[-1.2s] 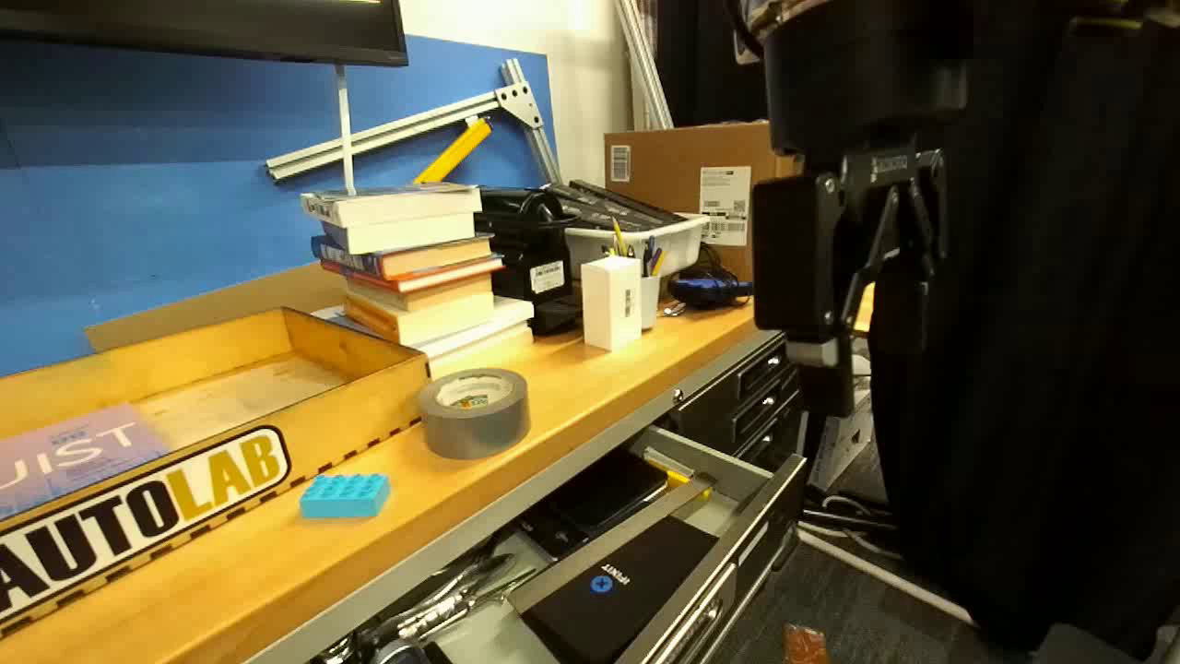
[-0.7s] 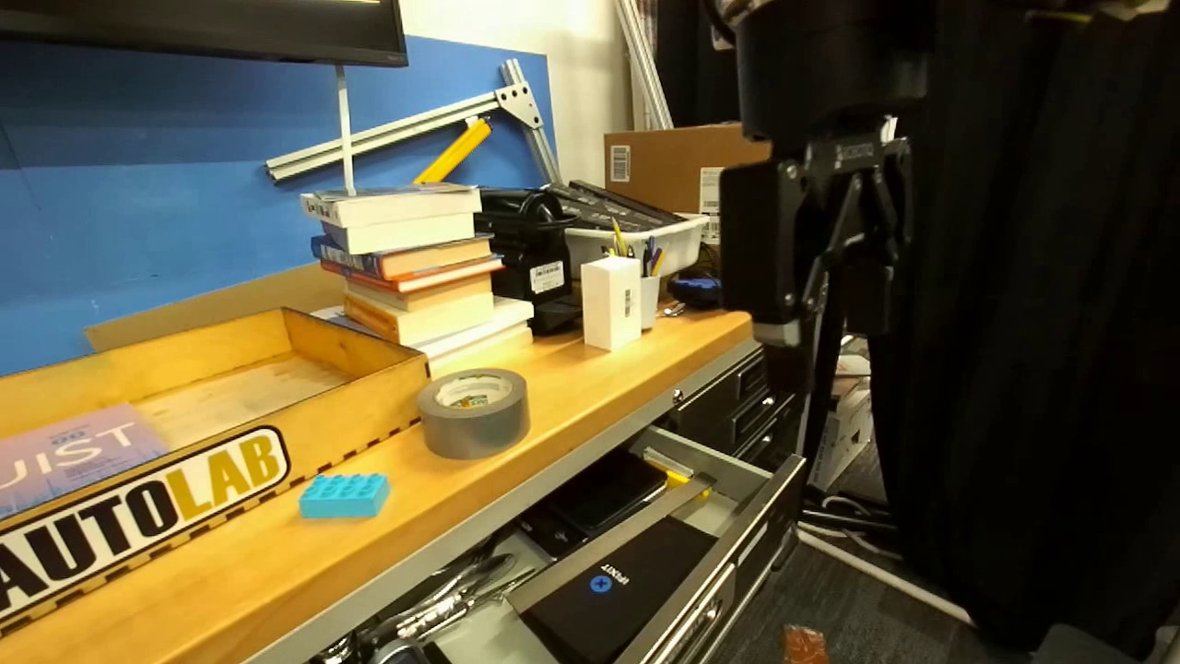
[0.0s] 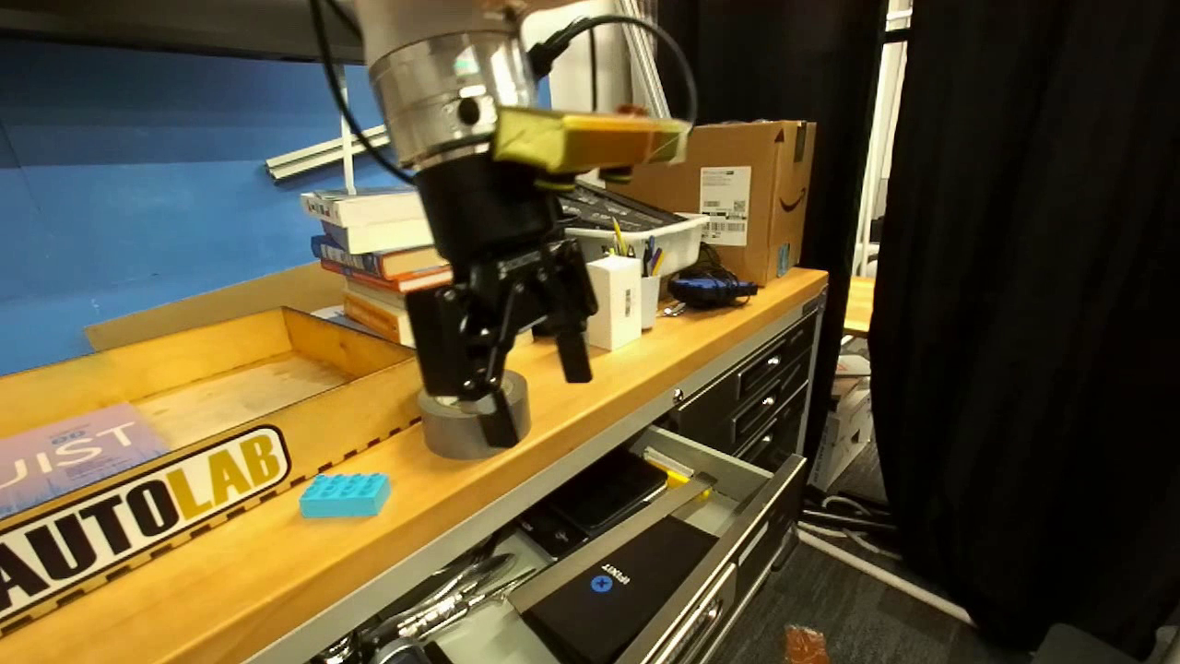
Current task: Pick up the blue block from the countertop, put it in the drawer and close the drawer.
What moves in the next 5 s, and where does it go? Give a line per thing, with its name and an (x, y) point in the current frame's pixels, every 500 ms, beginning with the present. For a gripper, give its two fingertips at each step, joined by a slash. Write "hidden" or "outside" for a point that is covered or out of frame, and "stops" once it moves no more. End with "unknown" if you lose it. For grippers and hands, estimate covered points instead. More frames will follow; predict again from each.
blue toy block: (345, 494) (345, 494) (345, 494) (349, 495) (416, 505) (483, 514) (550, 543) (612, 598) (612, 598) (611, 597) (596, 585)
gripper: (582, 380)/(514, 439) (424, 451)/(337, 514) (374, 466)/(277, 527) (394, 457)/(315, 508) (380, 488)/(346, 512) (442, 504)/(408, 535) (588, 523)/(557, 544) (694, 518)/(627, 551) (801, 549)/(726, 593) (842, 646)/outside (814, 655)/outside

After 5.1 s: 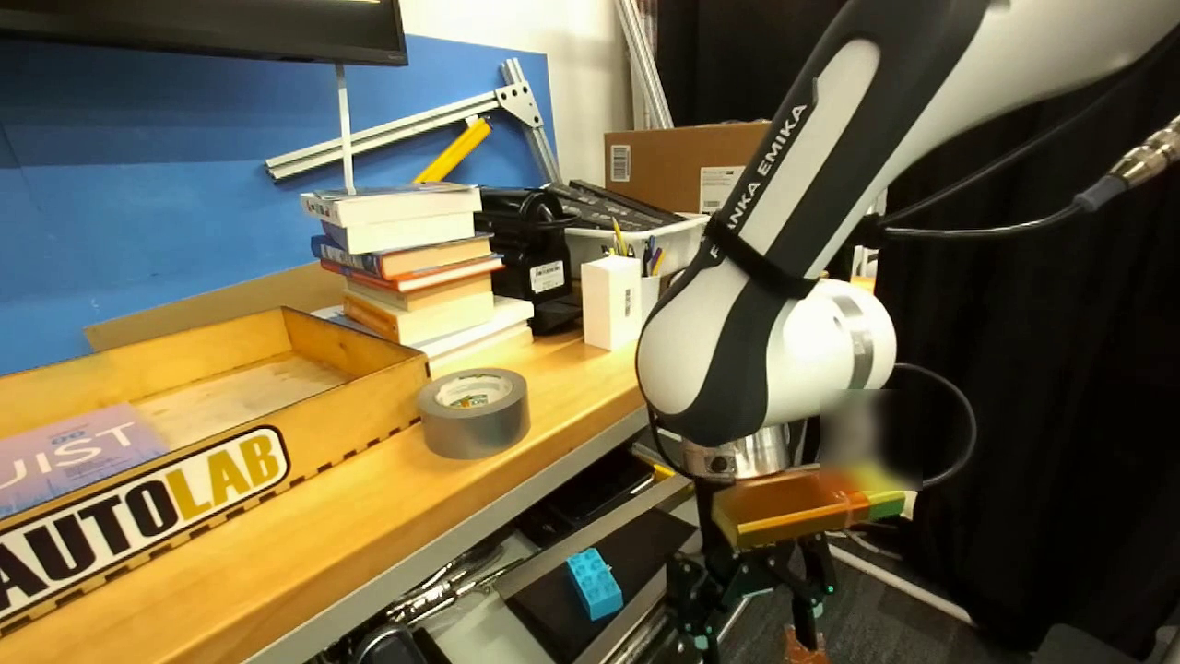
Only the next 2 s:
blue toy block: (594, 583) (540, 543) (516, 528) (505, 521) (498, 516)
metal drawer with black front: (559, 570) (512, 553) (491, 545) (483, 541) (478, 539)
gripper: (806, 647)/outside (749, 568)/(665, 574) (727, 540)/(647, 538) (723, 542)/(645, 543) (704, 520)/(629, 522)

